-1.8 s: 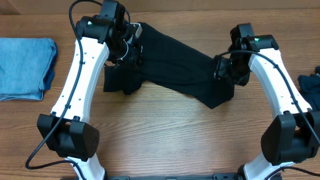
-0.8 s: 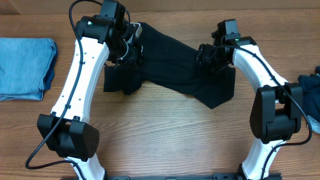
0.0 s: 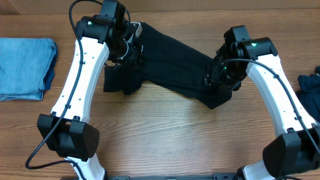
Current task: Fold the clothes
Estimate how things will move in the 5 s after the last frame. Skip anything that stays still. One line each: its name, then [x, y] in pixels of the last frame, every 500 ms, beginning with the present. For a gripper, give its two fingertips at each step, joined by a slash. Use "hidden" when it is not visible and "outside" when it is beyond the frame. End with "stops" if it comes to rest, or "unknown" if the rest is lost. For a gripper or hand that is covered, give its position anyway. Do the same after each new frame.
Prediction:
black t-shirt: [169, 66] [169, 66] [169, 66] [169, 66] [169, 66] [169, 66] [170, 65] [172, 70] [172, 71] [175, 70] [176, 69]
robot's left gripper: [131, 60]/[143, 61] [131, 60]/[143, 61] [131, 61]/[143, 62] [131, 61]/[142, 62] [131, 61]/[142, 62] [131, 62]/[142, 63] [131, 63]/[142, 64] [130, 64]/[141, 65] [142, 67]/[151, 71] [136, 62]/[150, 69] [135, 61]/[150, 68]
robot's right gripper: [201, 82]/[218, 87] [206, 76]/[221, 81] [217, 83]/[229, 87] [214, 77]/[230, 84] [216, 83]/[228, 88] [223, 88]/[225, 89] [223, 83]/[225, 83] [219, 79]/[223, 80] [211, 71]/[218, 73] [208, 75]/[212, 76] [221, 57]/[225, 58]

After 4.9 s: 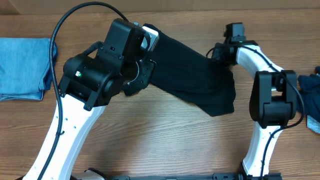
black t-shirt: [176, 69] [176, 69] [176, 69] [176, 69] [177, 68] [179, 63] [181, 58] [182, 55] stops
robot's right gripper: [217, 56]/[221, 57] [217, 64]/[233, 69] [220, 65]/[226, 68] [221, 69]/[225, 71] [222, 69]/[222, 69] [236, 27]/[236, 27] [252, 26]/[271, 31] [232, 33]/[245, 41] [213, 40]/[224, 48] [222, 45]/[228, 50] [222, 44]/[230, 50]

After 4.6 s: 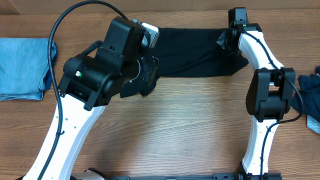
black t-shirt: [182, 55] [182, 55] [182, 55] [183, 56] [185, 57] [187, 59] [189, 62] stops
robot's left gripper: [137, 58]/[153, 65] [137, 60]/[153, 66] [137, 60]/[153, 66] [137, 60]/[153, 66] [137, 61]/[153, 67] [136, 61]/[154, 67] [129, 78]/[146, 83] [145, 84]/[160, 92] [145, 87]/[157, 94] [145, 81]/[155, 86] [145, 81]/[155, 87]
robot's right gripper: [223, 45]/[228, 48] [222, 46]/[229, 51] [225, 54]/[226, 54] [234, 54]/[234, 54] [239, 78]/[239, 78] [242, 87]/[247, 89] [237, 84]/[245, 86] [220, 74]/[230, 77] stops

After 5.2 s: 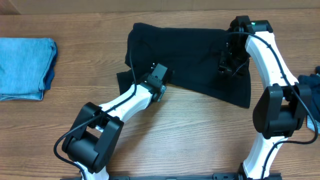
black t-shirt: [188, 62] [187, 62] [186, 63] [185, 63] [185, 64] [191, 68] [196, 70] [197, 71] [197, 71] [197, 71] [188, 69]
robot's left gripper: [145, 83]/[152, 86] [140, 78]/[140, 78] [136, 70]/[137, 71] [139, 73]/[140, 74] [139, 73]/[142, 75] [142, 78]/[150, 82] [136, 75]/[151, 83] [126, 63]/[141, 67] [134, 63]/[149, 63] [135, 63]/[144, 63] [133, 59]/[133, 59]
robot's right gripper: [218, 75]/[228, 78] [218, 75]/[228, 78] [218, 77]/[228, 80] [214, 85]/[224, 88] [218, 99]/[219, 99] [240, 105]/[240, 105] [266, 111]/[266, 111] [256, 91]/[259, 95] [228, 73]/[233, 77] [222, 73]/[227, 76] [222, 73]/[227, 76]

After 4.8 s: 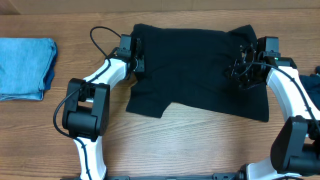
black t-shirt: [197, 71] [170, 64] [150, 61] [146, 60] [146, 60] [154, 61] [156, 62] [156, 62] [156, 62] stops
robot's left gripper: [137, 63]/[137, 63] [107, 47]/[107, 47] [83, 47]/[93, 44] [84, 47]/[96, 44] [100, 60]/[110, 59] [112, 75]/[124, 75] [120, 89]/[133, 91] [120, 89]/[127, 90] [124, 105]/[124, 105] [139, 132]/[139, 132] [136, 112]/[138, 112]
robot's right gripper: [222, 73]/[227, 76] [222, 74]/[227, 77] [212, 77]/[221, 80] [197, 85]/[203, 86] [193, 97]/[199, 98] [213, 89]/[219, 91] stops

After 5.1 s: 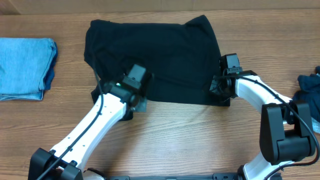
black t-shirt: [155, 64] [155, 64] [154, 64] [154, 65] [154, 66] [154, 66] [154, 67] [154, 67] [154, 67] [154, 70] [153, 78]
robot's left gripper: [131, 101]/[133, 101] [123, 85]/[130, 86] [125, 97]/[125, 97] [132, 116]/[132, 116] [130, 111]/[134, 111] [130, 122]/[130, 122] [144, 136]/[144, 136] [136, 109]/[145, 110] [129, 101]/[138, 102] [140, 110]/[140, 110] [156, 129]/[156, 129]

